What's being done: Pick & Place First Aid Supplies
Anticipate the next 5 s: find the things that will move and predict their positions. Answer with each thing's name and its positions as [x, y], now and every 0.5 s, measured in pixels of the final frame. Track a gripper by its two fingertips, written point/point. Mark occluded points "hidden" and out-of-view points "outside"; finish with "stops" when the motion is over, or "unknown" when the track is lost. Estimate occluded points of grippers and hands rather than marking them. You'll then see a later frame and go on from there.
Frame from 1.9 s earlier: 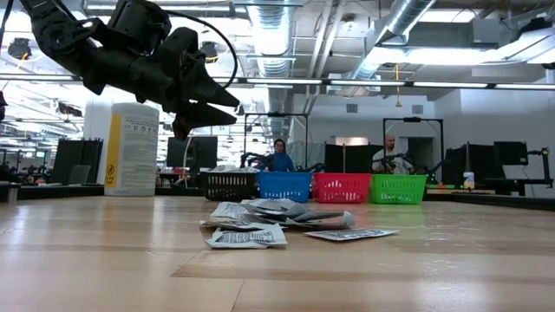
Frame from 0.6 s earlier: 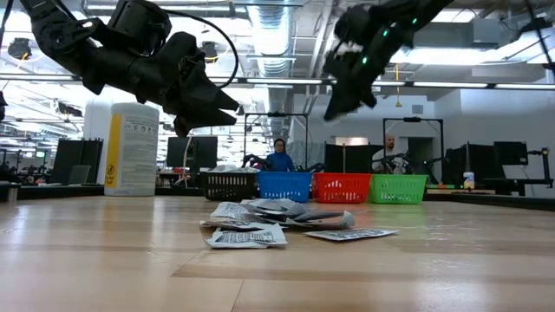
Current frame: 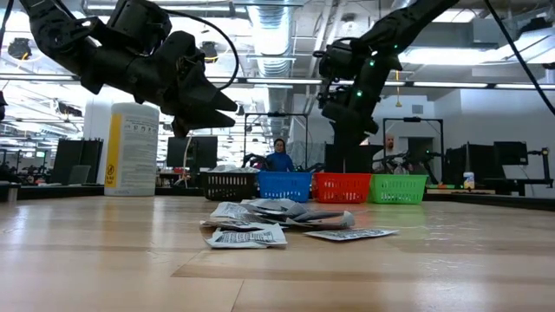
small white sachet: [250, 205] [250, 205] [250, 205] [250, 205] [250, 205] [249, 205] [248, 184] [257, 85] hidden hidden hidden
robot's left gripper: [234, 123]/[236, 109] [232, 128]/[233, 114] [230, 140]/[226, 137] [245, 179]/[240, 177] [247, 206]/[242, 204] [244, 218]/[242, 218] [252, 181]/[252, 181] [257, 79]/[257, 79] [238, 0]/[238, 0] outside outside
robot's right gripper: [332, 159]/[337, 159] [330, 132]/[336, 134] [319, 106]/[323, 112] [314, 102]/[318, 109] [311, 100]/[315, 107] [311, 100]/[315, 107] [311, 100]/[315, 107] [308, 98]/[313, 106] [301, 90]/[306, 99] [284, 73]/[291, 85] [273, 58]/[281, 73]

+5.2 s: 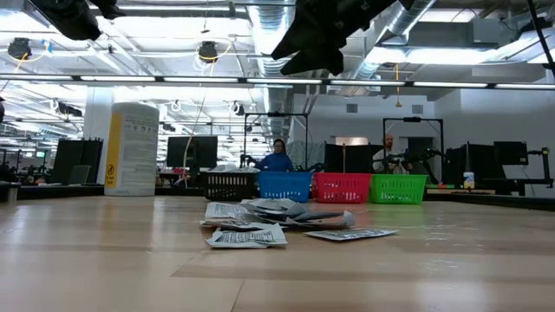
robot's right gripper: [272, 57]/[280, 72] [272, 57]/[280, 72] [272, 57]/[280, 72] [272, 57]/[280, 71] [272, 57]/[280, 72] [268, 62]/[277, 76] [251, 77]/[261, 90] [252, 78]/[262, 90] [251, 77]/[261, 90] [245, 45]/[255, 58] [258, 16]/[268, 37]

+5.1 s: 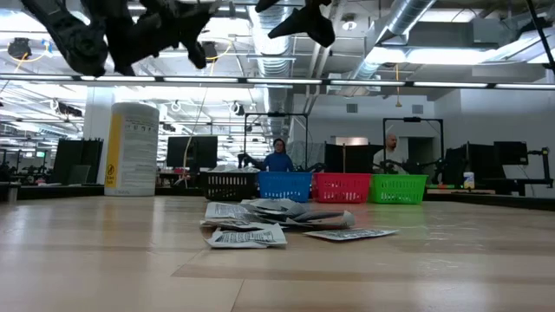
small white sachet: [218, 3] [219, 18] [220, 29] [221, 32] [240, 48] [284, 86] [328, 125] [336, 166] hidden hidden hidden
robot's left gripper: [217, 3]/[217, 2] [218, 30]/[217, 29] [216, 36]/[216, 36] [217, 38]/[216, 38] [216, 36]/[216, 36] [215, 36]/[208, 25] [215, 36]/[204, 18] [213, 21]/[200, 1] [212, 23]/[199, 3] [219, 55]/[211, 34] [198, 122]/[197, 108]
robot's right gripper: [257, 12]/[268, 36] outside/[251, 21] [225, 1]/[237, 29] [215, 13]/[226, 40] [221, 33]/[221, 34] [238, 62]/[238, 62] [322, 122]/[322, 122] [331, 152]/[333, 152] [326, 138]/[334, 137] [310, 51]/[313, 55] [347, 27]/[350, 33]

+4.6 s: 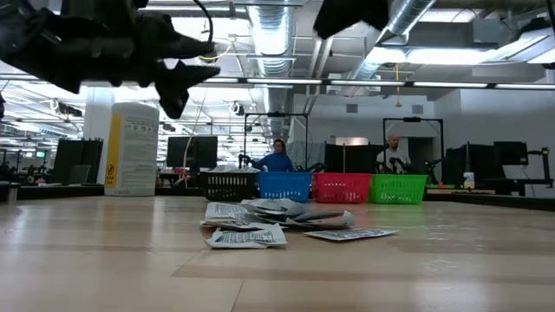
white printed packet: [227, 211] [227, 211] [227, 211] [229, 212] [230, 212] [236, 181] [250, 101] [258, 34] hidden hidden hidden
robot's left gripper: [219, 68]/[212, 49] [199, 122]/[198, 107] [229, 177]/[233, 164] [212, 202]/[215, 198] [211, 216]/[213, 214] [212, 216]/[212, 216] [236, 132]/[236, 132] [240, 27]/[240, 27] outside outside outside
robot's right gripper: [314, 35]/[317, 40] [355, 21]/[357, 27] outside outside outside outside outside outside outside outside outside

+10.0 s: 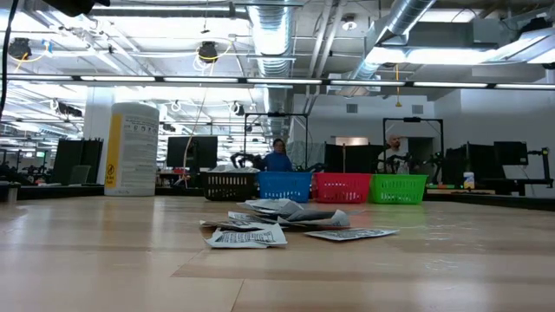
robot's right gripper: outside outside outside outside outside outside outside outside outside outside [384, 6]/[384, 6]

